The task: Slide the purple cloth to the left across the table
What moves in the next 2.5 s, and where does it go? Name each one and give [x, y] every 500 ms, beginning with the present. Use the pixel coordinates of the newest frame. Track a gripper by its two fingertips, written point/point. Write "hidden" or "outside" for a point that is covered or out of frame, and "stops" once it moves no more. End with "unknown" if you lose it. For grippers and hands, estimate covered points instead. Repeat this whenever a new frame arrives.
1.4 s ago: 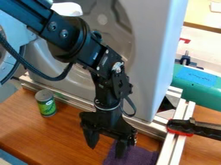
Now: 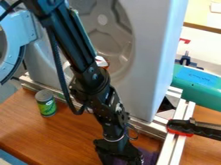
purple cloth: [131, 162] [104, 152] [87, 141] [80, 143] [73, 145] [68, 147]
black robot gripper: [108, 164]/[131, 164] [85, 152]/[105, 161] [68, 139]/[89, 148] [60, 131]/[80, 140] [51, 122]/[71, 132] [44, 115]/[64, 126]

